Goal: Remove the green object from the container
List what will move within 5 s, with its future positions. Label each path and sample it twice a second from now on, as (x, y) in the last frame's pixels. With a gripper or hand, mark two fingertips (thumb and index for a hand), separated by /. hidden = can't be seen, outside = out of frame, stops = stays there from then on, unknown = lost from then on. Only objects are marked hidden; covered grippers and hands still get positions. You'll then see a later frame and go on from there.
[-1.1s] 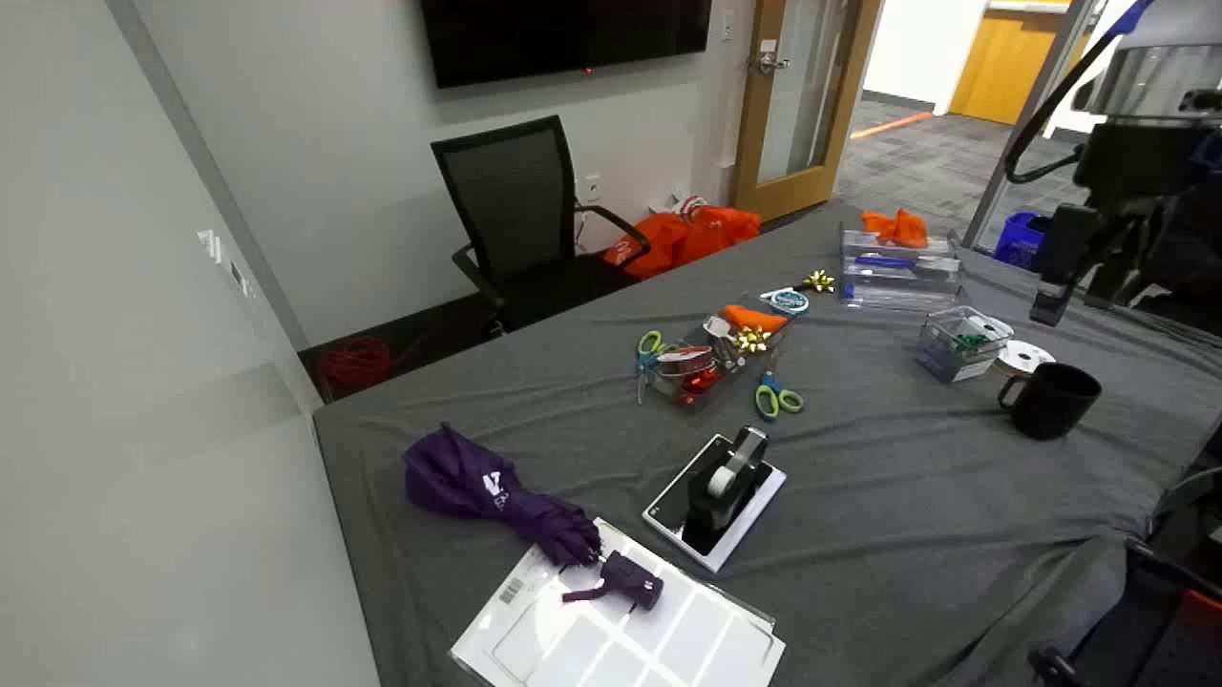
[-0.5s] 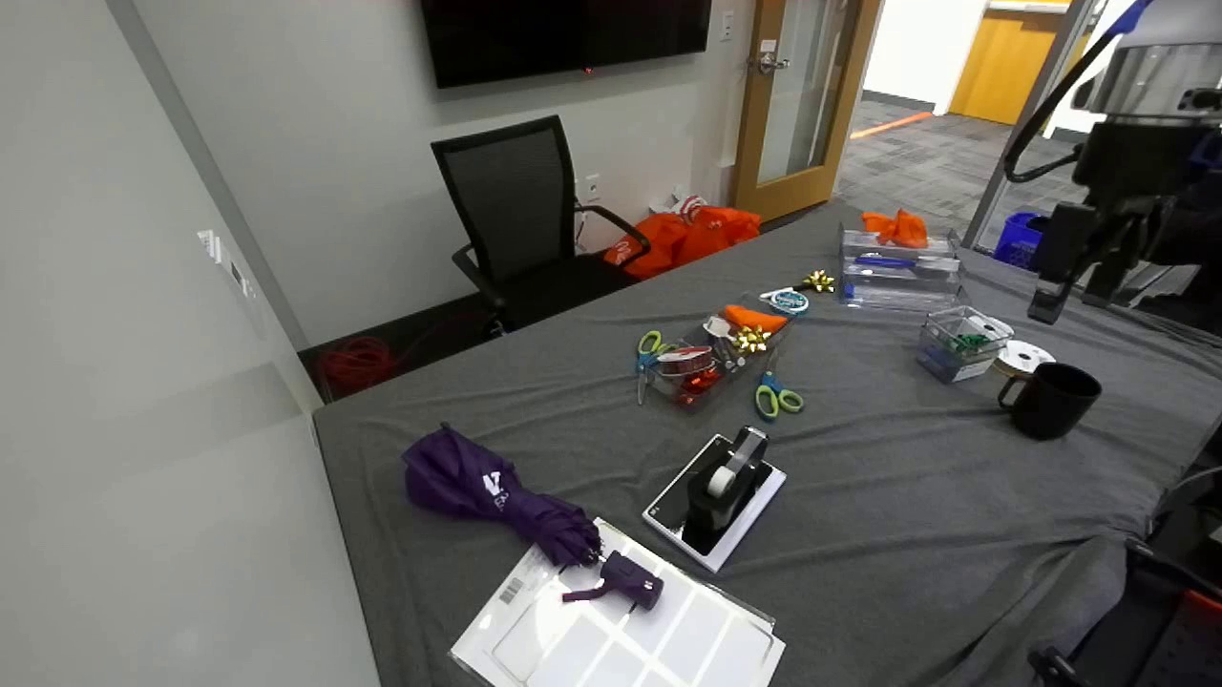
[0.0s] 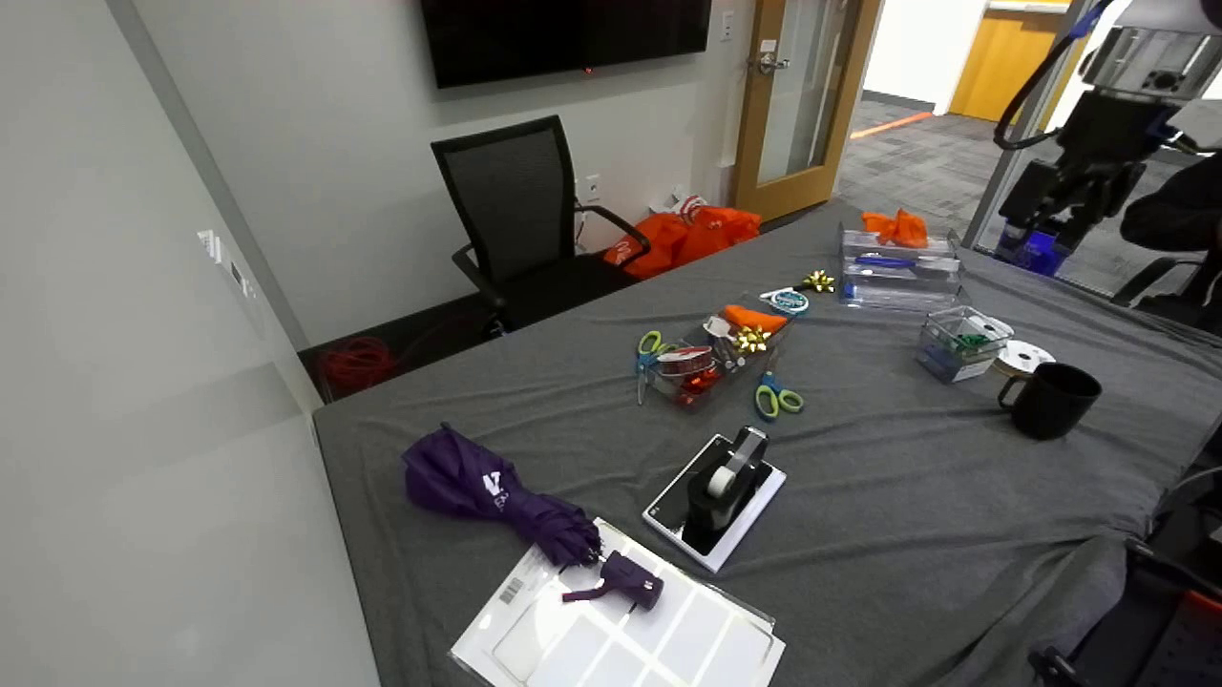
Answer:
green gift bow: (970, 343) (970, 343) (970, 343) (970, 343) (970, 343) (970, 343) (970, 343) (968, 341) (963, 336) (959, 331) (931, 311)
human hand: outside outside outside (1219, 142)/(1218, 157) (1217, 166)/(1218, 180) (1217, 188)/(1219, 202) (1218, 206)/(1220, 221) (1218, 205)/(1220, 220) (1218, 182)/(1220, 198) (1218, 160)/(1220, 175) (1193, 130)/(1187, 149)
gripper: (1058, 249)/(1008, 256) (1026, 244)/(978, 247) (1015, 247)/(971, 252) (1008, 257)/(964, 260) (1001, 289)/(959, 291) (984, 319)/(956, 322) (989, 328)/(956, 333) (989, 335)/(952, 341) (971, 348)/(955, 350) (961, 344)/(961, 345) (962, 315)/(961, 315)

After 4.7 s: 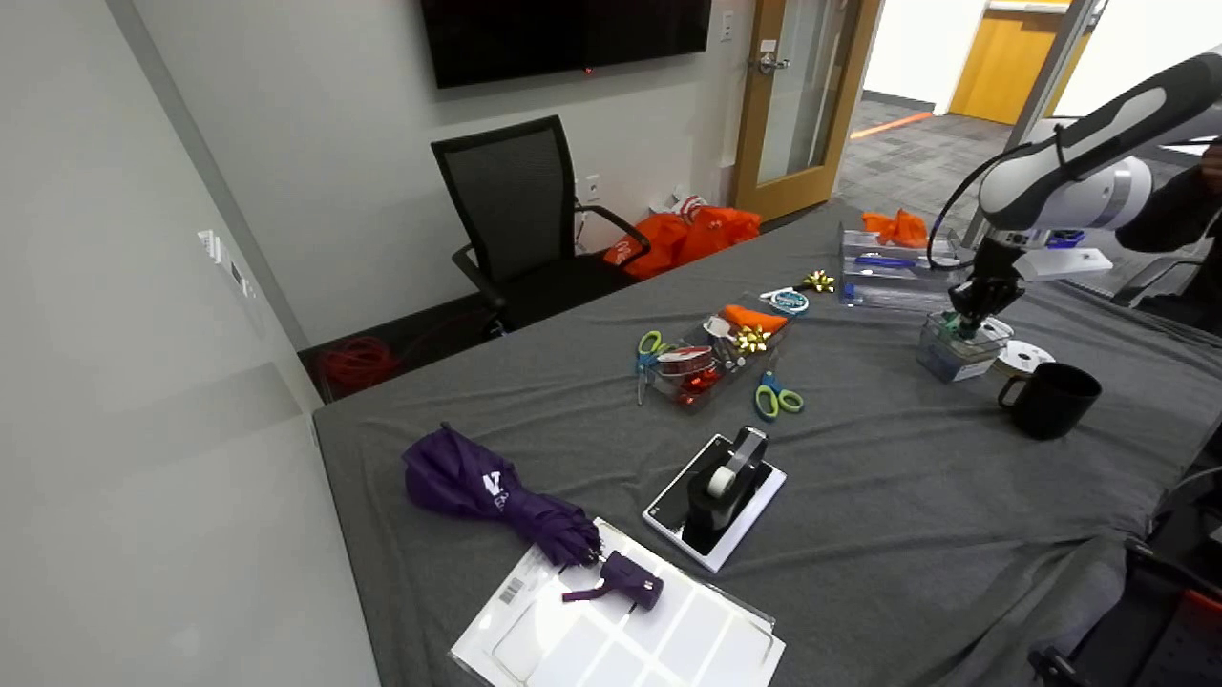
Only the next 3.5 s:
green gift bow: (957, 328) (909, 295) (863, 286) (817, 289) (771, 292) (744, 321) stops
human hand: (1218, 149)/(1220, 164) (1171, 113)/(1158, 135) (1156, 136)/(1144, 159) (1158, 187)/(1154, 208) (1159, 239)/(1163, 258) (1154, 239)/(1156, 258) (1168, 219)/(1175, 236) (1216, 176)/(1216, 193)
gripper: (967, 332)/(966, 333) (934, 300)/(933, 300) (854, 271)/(853, 270) (839, 272)/(838, 272) (771, 297)/(770, 296) (740, 323)/(740, 322) (740, 322)/(725, 304) (748, 319)/(720, 285)

